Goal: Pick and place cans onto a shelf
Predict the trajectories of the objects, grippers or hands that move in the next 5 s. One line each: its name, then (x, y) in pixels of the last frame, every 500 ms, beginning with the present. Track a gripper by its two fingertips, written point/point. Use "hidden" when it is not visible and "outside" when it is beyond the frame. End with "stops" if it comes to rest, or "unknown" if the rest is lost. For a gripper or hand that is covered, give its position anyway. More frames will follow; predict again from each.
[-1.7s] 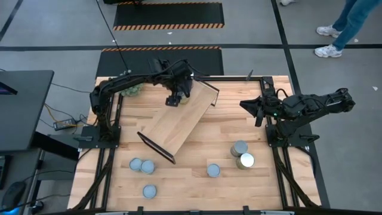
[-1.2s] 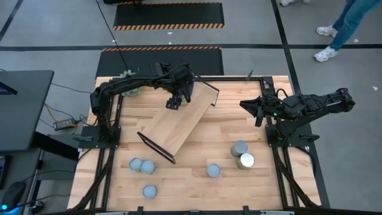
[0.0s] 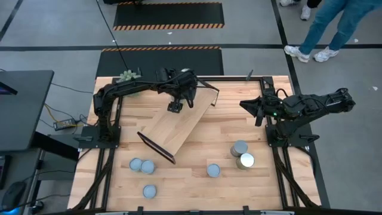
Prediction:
grey-labelled tall can: (239, 149) (239, 149) (239, 149) (239, 149) (239, 149) (239, 149) (239, 149) (239, 149) (239, 149) (237, 148) (230, 148)
robot's left gripper: (187, 88)/(182, 104) (186, 89)/(184, 106) (178, 100)/(176, 113) (175, 103)/(175, 115) (173, 97)/(174, 109) (170, 88)/(172, 100) (182, 102)/(181, 114) (185, 114)/(187, 126) (187, 118)/(186, 131) (182, 114)/(181, 124) (181, 116)/(180, 126)
robot's right gripper: (239, 103)/(240, 102) (239, 104)/(240, 102) (239, 104)/(240, 102) (239, 104)/(240, 102) (239, 103)/(240, 102) (239, 103)/(240, 102) (239, 106)/(239, 105) (237, 135)/(237, 133) (255, 143)/(256, 141) (250, 149)/(251, 147) (237, 153)/(238, 150)

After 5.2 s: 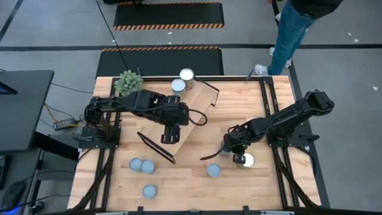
grey-labelled tall can: (226, 148) (215, 147) (211, 146) (211, 146) (211, 146) (211, 146) (211, 146) (211, 146) (211, 146) (211, 146) (209, 143)
robot's left gripper: (181, 118)/(180, 128) (182, 120)/(181, 131) (185, 123)/(184, 133) (191, 124)/(190, 140) (199, 126)/(197, 145) (202, 131)/(198, 149) (217, 130)/(214, 147) (217, 135)/(213, 151) (216, 137)/(212, 152) (214, 138)/(211, 152) (213, 137)/(213, 149)
robot's right gripper: (233, 153)/(233, 151) (223, 153)/(223, 151) (222, 152)/(222, 149) (235, 148)/(234, 145) (240, 142)/(240, 139) (245, 135)/(245, 132) (249, 126)/(249, 123) stops

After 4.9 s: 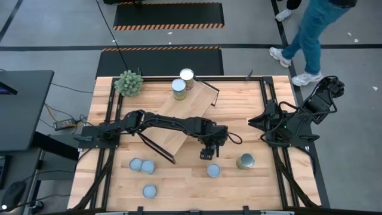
grey-labelled tall can: (211, 146) (202, 130) (194, 114) (177, 106) (168, 101) stops
robot's left gripper: (213, 139)/(212, 151) (209, 127)/(214, 138) (194, 111)/(202, 121) (177, 96)/(185, 108) (163, 95)/(173, 104) (163, 95)/(174, 101) (166, 97)/(178, 104) (166, 96)/(179, 105) (167, 93)/(180, 103) (167, 90)/(179, 101) (171, 88)/(181, 100)

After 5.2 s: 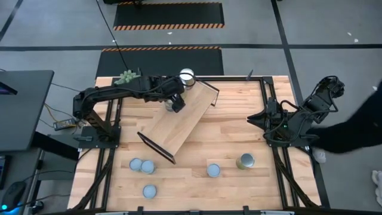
olive-labelled tall can: (245, 161) (245, 161) (245, 161) (245, 161) (245, 161) (245, 161) (245, 161) (245, 161) (245, 161) (245, 161) (236, 158)
robot's left gripper: (170, 86)/(181, 99) (174, 82)/(182, 97) (169, 94)/(170, 110) (169, 88)/(170, 103) (170, 91)/(171, 106) (193, 109)/(197, 126) (187, 120)/(191, 136) (186, 124)/(185, 138) (186, 121)/(184, 132) (182, 118)/(181, 128) (177, 115)/(176, 126)
robot's right gripper: (247, 121)/(248, 118) (247, 121)/(248, 118) (246, 116)/(247, 114) (246, 116)/(246, 113) (246, 116)/(246, 113) (242, 125)/(242, 122) (238, 147)/(238, 144) (237, 157)/(238, 155) (254, 164)/(255, 162) (257, 167)/(259, 164) (244, 162)/(245, 159)

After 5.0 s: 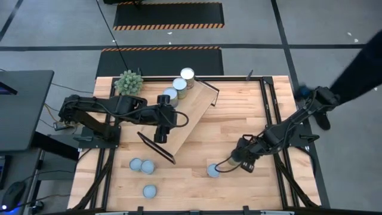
olive-labelled tall can: (236, 158) (225, 154) (214, 150) (205, 147) stops
robot's left gripper: (177, 115)/(176, 126) (178, 117)/(177, 128) (177, 117)/(176, 127) (176, 116)/(176, 128) (189, 125)/(187, 140) (203, 129)/(201, 143) (208, 135)/(206, 148) (211, 133)/(209, 146) (212, 134)/(208, 147) (208, 139)/(204, 151) (207, 139)/(203, 151)
robot's right gripper: (244, 162)/(245, 159) (227, 159)/(229, 155) (212, 154)/(213, 150) (217, 151)/(218, 148) (222, 146)/(223, 142) (233, 143)/(234, 139) stops

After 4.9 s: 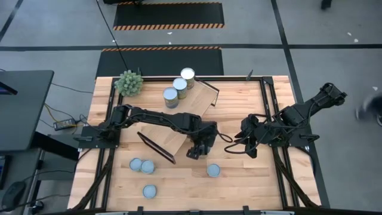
robot's left gripper: (206, 140)/(202, 152) (211, 140)/(207, 152) (211, 142)/(206, 154) (208, 139)/(203, 151) (202, 131)/(198, 144) (198, 126)/(195, 139) (203, 122)/(201, 135) (203, 118)/(200, 132) (202, 118)/(200, 131) (202, 118)/(201, 131) (201, 111)/(200, 125)
robot's right gripper: (235, 142)/(235, 138) (234, 142)/(235, 138) (234, 143)/(235, 139) (234, 150)/(234, 146) (230, 158)/(231, 153) (218, 158)/(219, 146) (213, 157)/(213, 143) (208, 157)/(207, 143) (200, 159)/(199, 145) (198, 157)/(196, 145) (201, 157)/(198, 145)

